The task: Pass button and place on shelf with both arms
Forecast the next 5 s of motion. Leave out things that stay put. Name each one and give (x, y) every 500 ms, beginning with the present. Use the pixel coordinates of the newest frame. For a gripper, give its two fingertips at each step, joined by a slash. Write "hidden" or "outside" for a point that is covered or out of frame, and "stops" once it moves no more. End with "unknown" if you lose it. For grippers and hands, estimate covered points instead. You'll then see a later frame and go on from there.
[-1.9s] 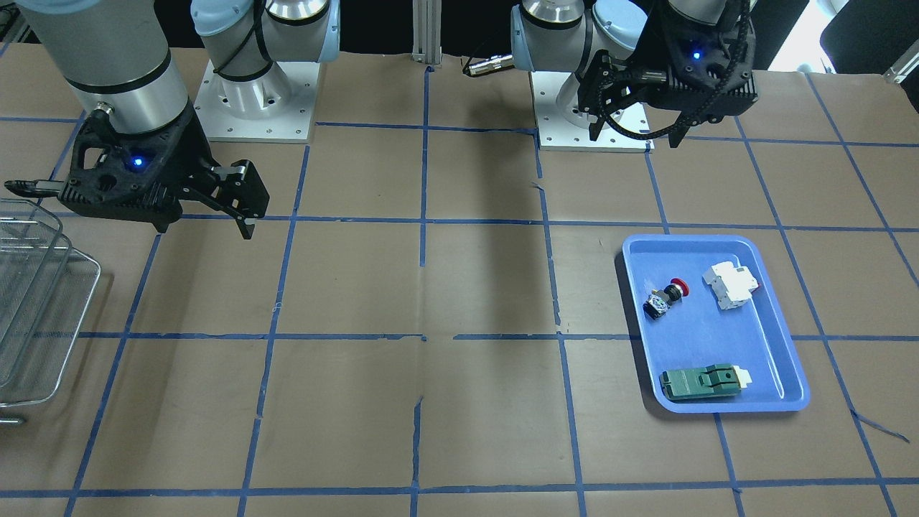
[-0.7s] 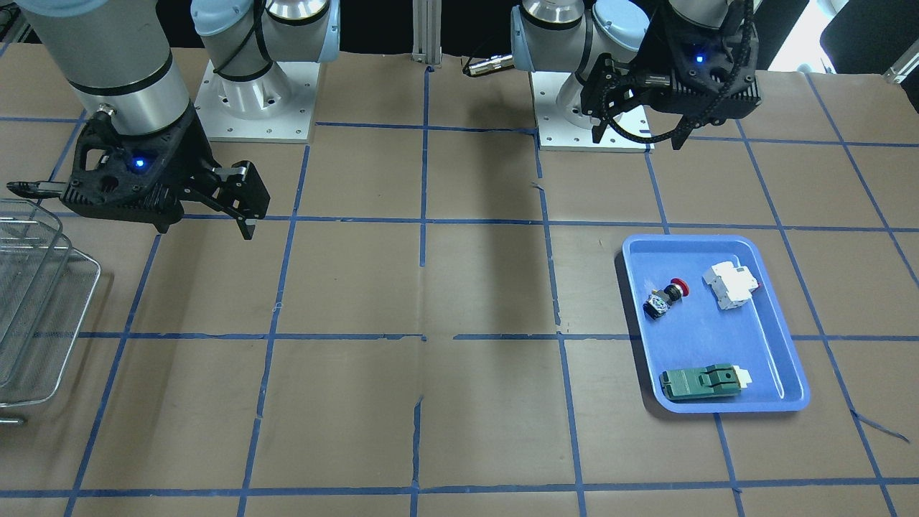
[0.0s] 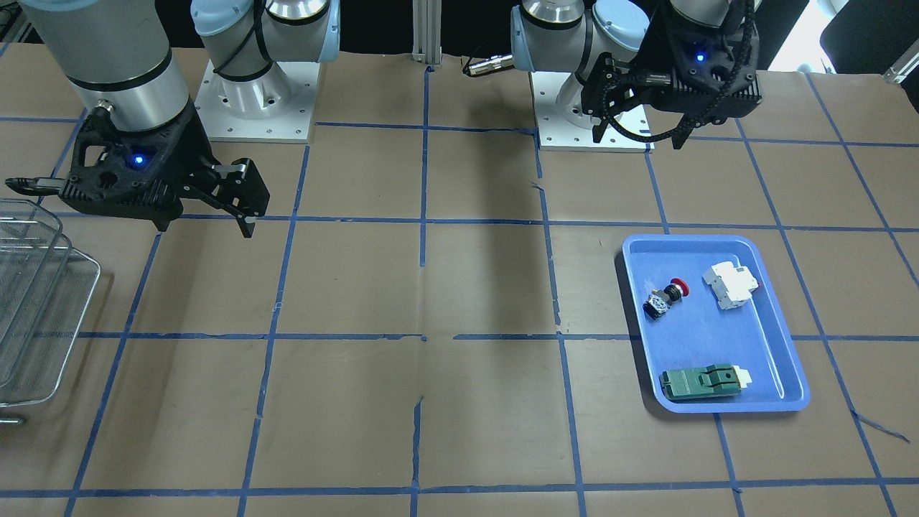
red-capped black push button: (665, 297) (665, 297) (665, 297) (665, 297) (665, 297) (665, 297) (665, 297) (664, 298) (664, 300) (652, 296) (560, 251)
robot's left gripper: (671, 145)/(598, 139) (672, 145)/(599, 140) (694, 173)/(625, 163) (721, 278)/(664, 259) (716, 315)/(670, 286) (705, 313)/(665, 281) (690, 307)/(654, 276) (683, 305)/(655, 281) (676, 308)/(662, 296) (632, 287)/(618, 274) (496, 226)/(481, 213)

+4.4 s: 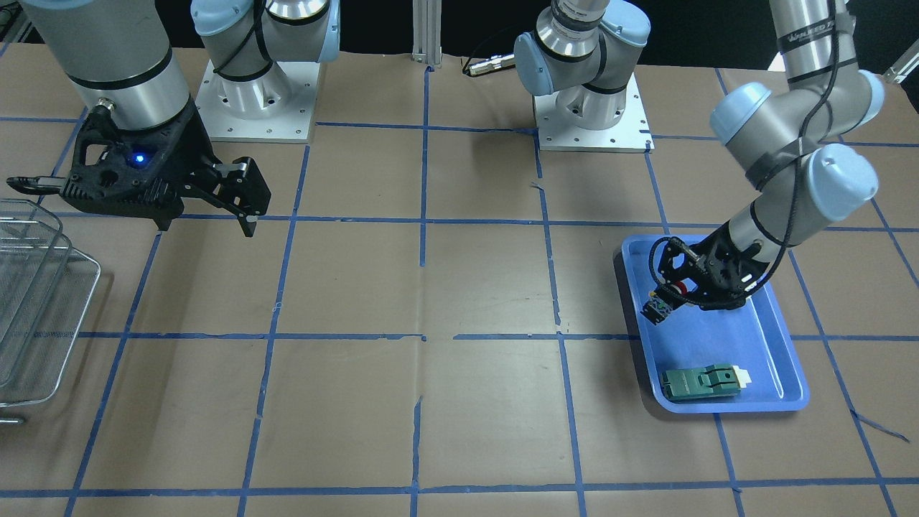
red-capped black push button: (663, 302) (572, 257) (480, 211) (407, 175) (401, 166) (407, 165) stops
robot's left gripper: (646, 292)/(632, 279) (511, 235)/(496, 223) (426, 180)/(413, 166) (402, 167)/(391, 154) (396, 165)/(389, 151) (399, 159)/(396, 144) (405, 160)/(404, 144) (406, 161)/(405, 146) (405, 161)/(404, 145) (408, 166)/(407, 139) (431, 183)/(430, 139)
robot's right gripper: (247, 230)/(169, 224) (242, 229)/(163, 224) (222, 198)/(137, 194) (255, 187)/(175, 186) (333, 180)/(270, 185) (367, 197)/(309, 196) (423, 211)/(368, 204) (442, 206)/(388, 199) (434, 211)/(407, 207) (433, 211)/(410, 209) (420, 218)/(398, 215)

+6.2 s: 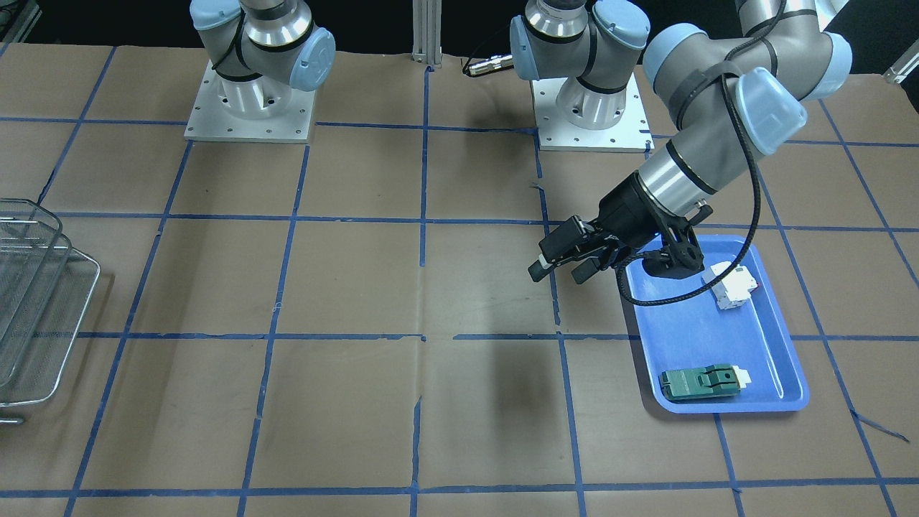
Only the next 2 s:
robot's left gripper: (572, 280)/(532, 277) (617, 232)/(551, 234) (656, 189)/(584, 193) (649, 181)/(579, 175) (663, 177)/(593, 167)
robot's right gripper: outside outside outside (32, 191)/outside (204, 158)/(131, 147)

